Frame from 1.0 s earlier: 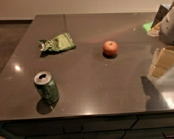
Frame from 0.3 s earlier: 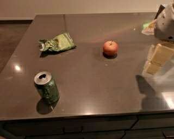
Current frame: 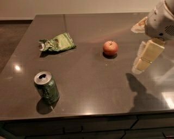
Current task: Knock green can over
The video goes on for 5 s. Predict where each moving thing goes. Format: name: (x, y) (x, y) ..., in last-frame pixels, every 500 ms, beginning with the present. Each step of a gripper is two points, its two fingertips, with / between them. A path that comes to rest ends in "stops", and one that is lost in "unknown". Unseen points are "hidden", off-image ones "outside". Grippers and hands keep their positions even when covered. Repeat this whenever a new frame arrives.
green soda can: (47, 88) (47, 88) (47, 88) (47, 88) (47, 88) (47, 88) (47, 88) (47, 87) (47, 87) (56, 78) (64, 69)
robot gripper: (135, 72)/(132, 30) (119, 76)/(115, 33) (103, 83)/(100, 37) (86, 92)/(87, 44) (70, 99)/(73, 50) (55, 104)/(62, 54) (40, 109)/(51, 59) (40, 106)/(50, 63) (41, 96)/(46, 74) (50, 85)/(55, 66) (59, 74)/(63, 57)

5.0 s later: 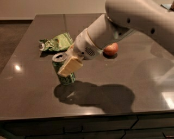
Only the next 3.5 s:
green soda can: (64, 69) (73, 62) (78, 60) (78, 61) (77, 62) (76, 63) (69, 68) (58, 77)
robot gripper: (59, 74)/(63, 57) (69, 67)/(72, 52) (75, 66)/(76, 51) (77, 67)/(77, 53) (76, 68)/(76, 54) (75, 70)/(75, 56) (74, 76)/(73, 55) (74, 84)/(71, 53)

